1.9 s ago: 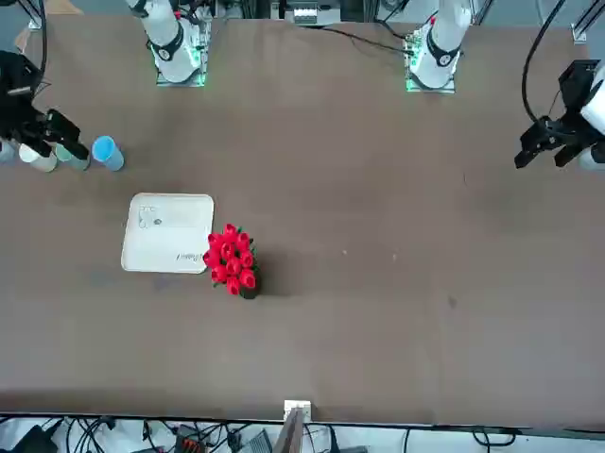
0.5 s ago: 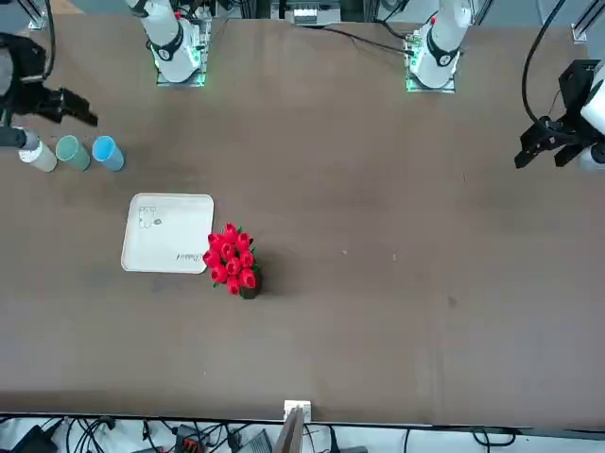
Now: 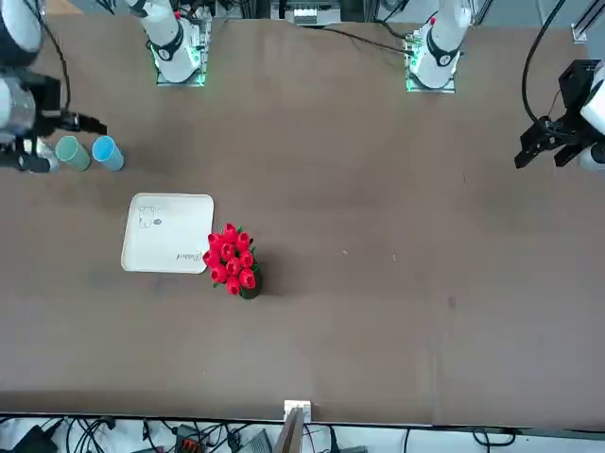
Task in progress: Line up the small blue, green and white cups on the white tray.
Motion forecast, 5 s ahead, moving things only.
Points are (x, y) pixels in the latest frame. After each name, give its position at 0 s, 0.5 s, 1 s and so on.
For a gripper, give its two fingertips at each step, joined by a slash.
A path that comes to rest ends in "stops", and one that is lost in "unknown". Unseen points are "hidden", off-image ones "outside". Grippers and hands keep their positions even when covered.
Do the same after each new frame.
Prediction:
small blue cup: (108, 153) (108, 153) (108, 153) (108, 154) (108, 154) (108, 155) (104, 162) (100, 169) (95, 176) hidden hidden
left gripper: (106, 131)/(74, 128) (117, 153)/(87, 151) (115, 147)/(85, 147) (120, 150)/(91, 149) (125, 152)/(96, 152) (130, 155)/(102, 154) (123, 161)/(96, 160) (116, 167)/(91, 166) (110, 174)/(85, 173) (143, 194)/(119, 193) (176, 214)/(152, 214)

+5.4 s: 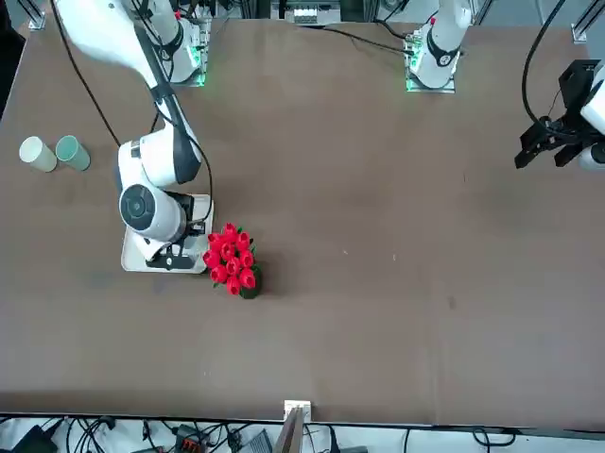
left gripper: (201, 229)/(178, 229) (206, 228)/(182, 228) (209, 225)/(185, 226) (212, 225)/(184, 225) (210, 221)/(178, 221) (168, 204)/(139, 206) (100, 193)/(82, 199) (54, 164)/(52, 188) (44, 147)/(47, 181) (60, 147)/(58, 179) (66, 143)/(63, 174)

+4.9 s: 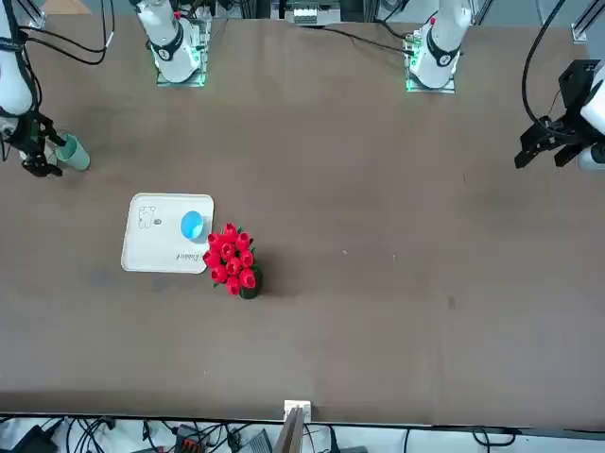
small green cup: (73, 153) (73, 153) (74, 151) (72, 154) (68, 165) (104, 203) (147, 220) (160, 222) (166, 223) stops
left gripper: (65, 143)/(62, 174) (69, 146)/(67, 173) (72, 149)/(73, 168) (67, 153)/(72, 170) (60, 161)/(68, 180) (95, 203)/(105, 221) (141, 221)/(148, 239) (154, 223)/(160, 239) (161, 224)/(166, 240) (165, 225)/(169, 242) (167, 226)/(166, 248)

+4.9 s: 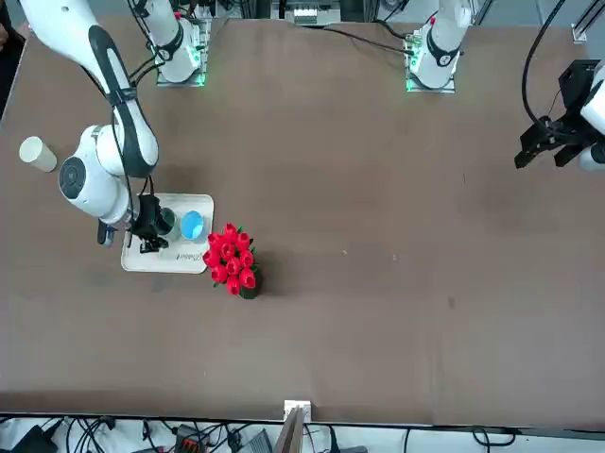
left gripper: (168, 226)/(168, 245) (162, 224)/(159, 257) (132, 212)/(129, 248) (71, 188)/(67, 223) (40, 164)/(38, 198) (29, 145)/(29, 177) (28, 137)/(30, 167) (30, 136)/(34, 164) (33, 141)/(38, 165) (36, 147)/(42, 166) (35, 150)/(42, 166)

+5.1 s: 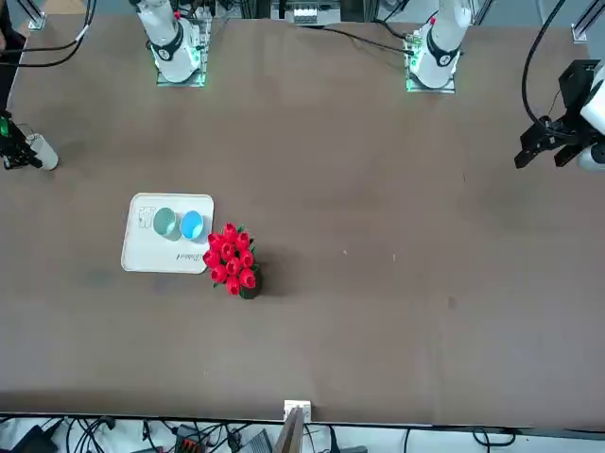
small white cup: (40, 152) (32, 157) (59, 180) (98, 204) (119, 214) (131, 219) (138, 222) stops
left gripper: (34, 150)/(42, 166) (23, 156)/(32, 173) (48, 182)/(59, 198) (89, 208)/(98, 223) (111, 218)/(119, 233) (124, 222)/(131, 235) (131, 224)/(138, 238) (133, 225)/(139, 239) (128, 220)/(133, 239) (117, 212)/(121, 240) (106, 204)/(108, 241)

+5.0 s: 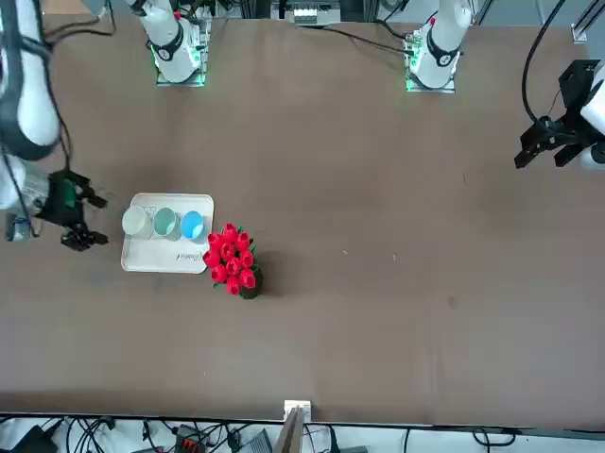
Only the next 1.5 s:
left gripper: (106, 204)/(108, 241) (99, 196)/(85, 218) (92, 187)/(62, 195) (88, 183)/(51, 183)

